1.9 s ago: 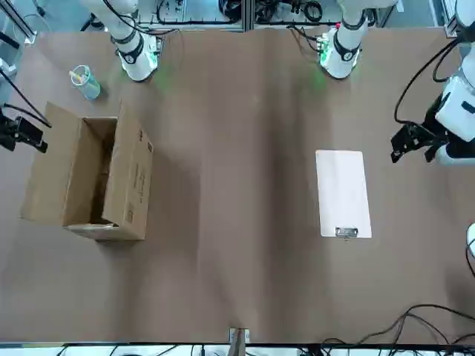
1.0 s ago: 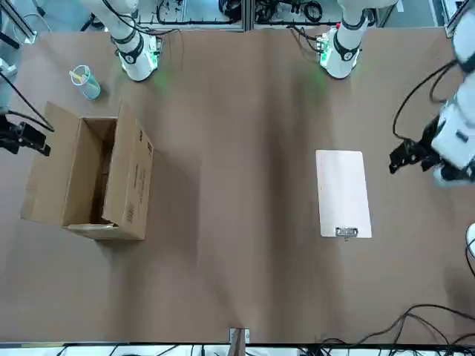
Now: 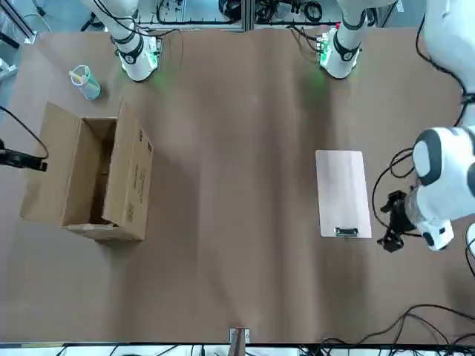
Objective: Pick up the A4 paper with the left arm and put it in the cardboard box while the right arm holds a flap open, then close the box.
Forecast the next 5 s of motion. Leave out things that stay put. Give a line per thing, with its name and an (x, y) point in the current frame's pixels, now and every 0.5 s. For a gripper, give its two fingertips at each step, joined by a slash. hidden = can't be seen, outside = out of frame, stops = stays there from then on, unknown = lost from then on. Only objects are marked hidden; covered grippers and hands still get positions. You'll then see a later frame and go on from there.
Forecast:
white A4 paper clipboard: (343, 194) (343, 194) (343, 194) (343, 194) (343, 194) (343, 194) (343, 195) (344, 196) (345, 202) (354, 201) (369, 190)
left gripper: (47, 164)/(46, 171) (30, 166)/(29, 173) (41, 176)/(40, 183) (51, 185)/(45, 200) (61, 194)/(48, 222) (68, 205)/(55, 238) (71, 212)/(63, 245) (73, 217)/(67, 246) (72, 228)/(69, 239) (72, 233)/(71, 236) (75, 233)/(75, 236)
right gripper: (379, 243)/(390, 251) (362, 248)/(371, 257) (352, 247)/(355, 242) (347, 245)/(348, 235) (346, 244)/(345, 232) (346, 241)/(344, 233) (345, 238)/(344, 233) (344, 237)/(344, 234) (347, 242)/(347, 239) (358, 241)/(357, 238) (373, 232)/(372, 229)

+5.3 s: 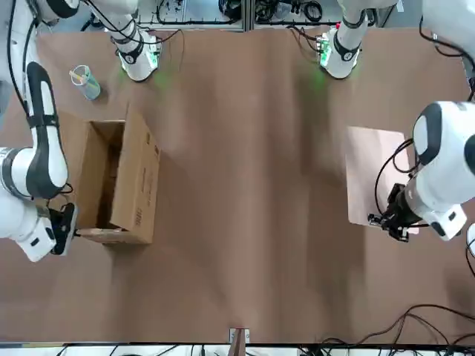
cardboard box: (104, 179) (134, 177) (177, 168) (203, 158) (213, 161) (221, 167) stops
white A4 paper clipboard: (380, 179) (385, 159) (390, 144) (379, 123) (361, 113) (343, 107) (327, 104) (310, 106) (285, 108) (268, 110) (250, 109)
left gripper: (80, 234)/(79, 237) (105, 231)/(104, 234) (157, 217)/(157, 220) (191, 201)/(190, 204) (201, 205)/(200, 208) (206, 214)/(205, 217) (209, 218)/(207, 222) (200, 208)/(194, 222) (178, 185)/(165, 219) (119, 188)/(98, 219) (69, 193)/(40, 220)
right gripper: (381, 222)/(381, 219) (385, 205)/(385, 202) (390, 191)/(390, 188) (377, 169)/(377, 166) (359, 160)/(359, 157) (342, 154)/(342, 151) (327, 150)/(327, 147) (310, 150)/(310, 147) (285, 148)/(285, 145) (270, 146)/(271, 143) (252, 144)/(253, 141)

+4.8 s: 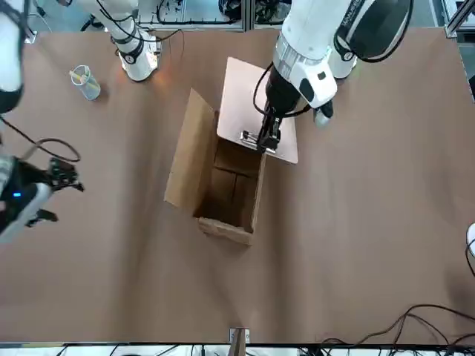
white A4 paper clipboard: (258, 111) (237, 107) (232, 122) (234, 144) (238, 164) (235, 171) (233, 173) stops
left gripper: (83, 189)/(57, 220) (47, 199)/(13, 221) (46, 205)/(44, 213) (48, 194)/(46, 203) (50, 182)/(47, 190) (54, 178)/(51, 186) stops
right gripper: (261, 145)/(262, 142) (238, 142)/(239, 139) (233, 156)/(234, 154) (235, 180)/(236, 177) (237, 199)/(237, 196) (234, 203)/(234, 200) (230, 203)/(230, 200) (226, 202)/(226, 200) stops

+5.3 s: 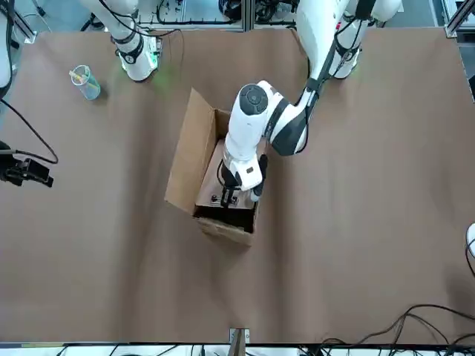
cardboard box: (220, 171) (221, 169) (222, 168) (222, 168) (222, 168) (222, 168) (222, 168) (222, 168) (223, 168) (229, 171) (233, 174)
left gripper: (53, 179)/(51, 187) (53, 179)/(51, 187) (53, 179)/(51, 187) (56, 179)/(54, 187) (80, 176)/(78, 185) (122, 168)/(122, 175) (161, 155)/(161, 162) (176, 145)/(177, 152) (178, 140)/(180, 146) (197, 141)/(198, 147) (216, 148)/(217, 155)
right gripper: (225, 203)/(225, 200) (227, 206)/(227, 203) (228, 209)/(230, 203) (234, 205)/(237, 192) (270, 188)/(267, 175) (283, 201)/(275, 192) (250, 202)/(247, 196) (242, 202)/(239, 197) (240, 205)/(237, 200) (240, 205)/(237, 200) (250, 209)/(246, 204)

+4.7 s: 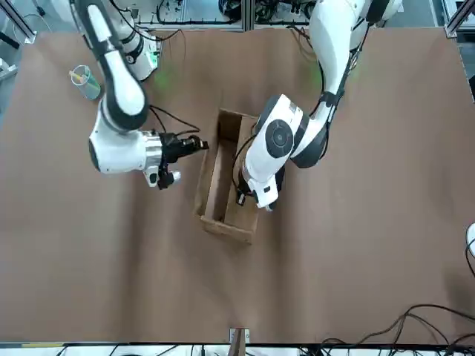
left gripper: (207, 142)/(208, 149) (223, 152)/(223, 159) (224, 154)/(224, 161) (225, 155)/(224, 161) (226, 155)/(225, 161) (227, 153)/(226, 160) (227, 151)/(226, 157) (192, 159)/(192, 168) (99, 190)/(98, 199) (51, 187)/(47, 195) (43, 182)/(40, 191)
right gripper: (240, 205)/(237, 200) (257, 211)/(251, 207) (316, 219)/(308, 212) (369, 227)/(360, 219) (390, 209)/(384, 201) (388, 184)/(384, 176) (379, 166)/(376, 159) (385, 162)/(382, 154) (384, 157)/(381, 150) (389, 152)/(387, 144) (396, 145)/(393, 138)

